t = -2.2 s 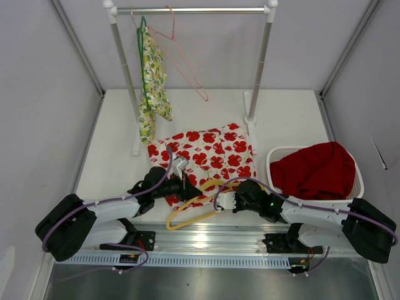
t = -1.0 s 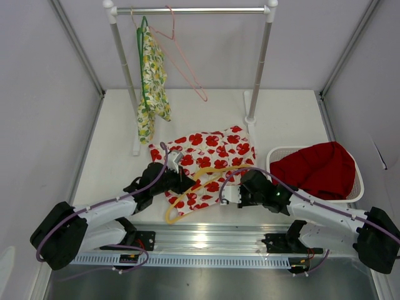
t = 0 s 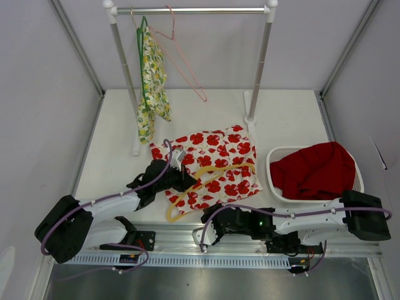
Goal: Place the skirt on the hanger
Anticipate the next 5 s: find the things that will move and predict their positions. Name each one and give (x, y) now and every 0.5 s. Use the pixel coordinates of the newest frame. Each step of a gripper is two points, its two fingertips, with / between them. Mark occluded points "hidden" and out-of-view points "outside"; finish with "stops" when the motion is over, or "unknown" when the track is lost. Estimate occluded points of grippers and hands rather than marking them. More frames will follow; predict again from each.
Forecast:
white skirt with red flowers: (208, 167) (208, 167) (208, 167) (207, 168) (206, 172) (206, 175) (204, 176) (201, 176) (200, 176) stops
yellow hanger: (206, 182) (206, 181) (207, 181) (207, 179) (207, 177) (203, 174) (198, 171) (196, 169) (193, 169) (192, 169) (190, 167)
robot's left gripper: (195, 181)/(195, 181) (196, 180)/(196, 180) (196, 181)/(196, 181) (197, 179)/(197, 179) (198, 176)/(198, 176) (194, 173)/(194, 173) (189, 171)/(189, 171) (188, 171)/(188, 171) (185, 172)/(185, 172) (184, 172)/(184, 172) (181, 170)/(181, 170)
robot's right gripper: (207, 221)/(203, 210) (195, 218)/(192, 210) (187, 204)/(187, 203) (187, 202)/(187, 202) (195, 222)/(195, 221) (201, 230)/(200, 230) (204, 232)/(203, 231) (206, 198)/(204, 178) (228, 164)/(233, 150) (235, 163)/(240, 154) (240, 160)/(241, 158)

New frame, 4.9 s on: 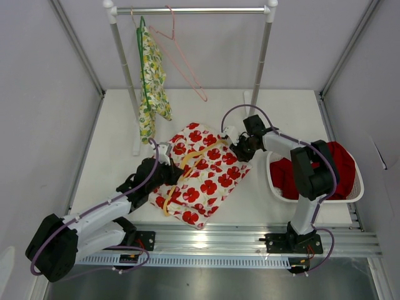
white skirt with red flowers: (198, 175) (198, 175) (197, 176) (191, 174) (190, 175) (179, 164) (176, 155) (183, 148) (185, 139) (183, 116) (181, 94)
yellow hanger: (190, 167) (189, 167) (188, 166) (186, 162) (179, 156) (168, 147) (165, 136) (172, 128) (173, 118) (170, 94) (168, 71)
pink wire hanger: (179, 56) (179, 56) (179, 56) (179, 56) (179, 56) (179, 56) (179, 56) (179, 55) (197, 49) (207, 49) (216, 49)
robot's left gripper: (182, 170)/(182, 170) (181, 170)/(181, 170) (186, 170)/(186, 170) (185, 163)/(185, 163) (178, 154)/(178, 154) (166, 141)/(166, 141) (163, 127)/(163, 127) (171, 120)/(171, 120) (169, 112)/(169, 112) (169, 89)/(169, 89) (165, 57)/(165, 57)
robot's right gripper: (239, 160)/(240, 158) (241, 161)/(243, 157) (239, 156)/(243, 150) (238, 146)/(245, 136) (243, 114)/(253, 103) (240, 104)/(252, 93) (212, 95)/(223, 81) (185, 87)/(198, 74) (191, 81)/(197, 76) (207, 77)/(214, 72) (211, 74)/(218, 69)

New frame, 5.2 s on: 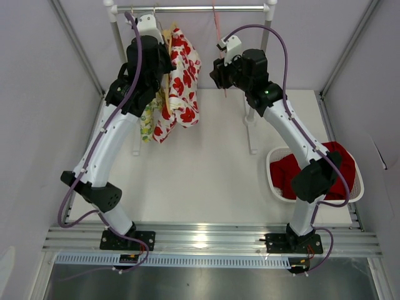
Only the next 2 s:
pink wire hanger: (220, 49) (220, 49) (220, 53) (219, 58) (217, 59)
robot's left gripper: (166, 53)/(166, 53) (163, 48)/(163, 48) (165, 49)/(165, 49) (150, 50)/(165, 47) (142, 68)/(160, 67)
robot's right gripper: (211, 74)/(218, 70) (211, 75)/(218, 70) (211, 77)/(218, 73) (206, 82)/(222, 71) (217, 92)/(236, 79)

